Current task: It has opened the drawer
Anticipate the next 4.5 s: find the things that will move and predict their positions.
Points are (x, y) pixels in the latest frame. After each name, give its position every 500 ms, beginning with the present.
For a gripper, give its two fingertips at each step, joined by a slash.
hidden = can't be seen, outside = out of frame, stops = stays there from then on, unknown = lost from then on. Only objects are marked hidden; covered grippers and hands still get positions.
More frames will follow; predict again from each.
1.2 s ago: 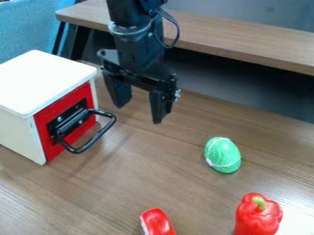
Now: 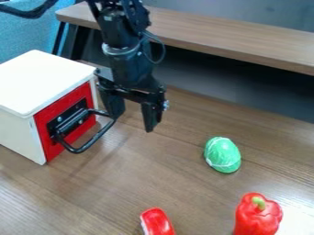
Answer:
wooden drawer with red front and black handle: (50, 113) (50, 113) (50, 113) (50, 113) (50, 113) (70, 122) (81, 127) (91, 131) stops
black robot gripper: (116, 116)/(149, 130) (105, 123)/(135, 137) (97, 129)/(126, 143) (97, 134)/(125, 148) (97, 139)/(124, 153) (123, 151)/(151, 165) (138, 161)/(166, 177) (149, 170)/(177, 187) (143, 157)/(173, 173) (134, 141)/(166, 157)

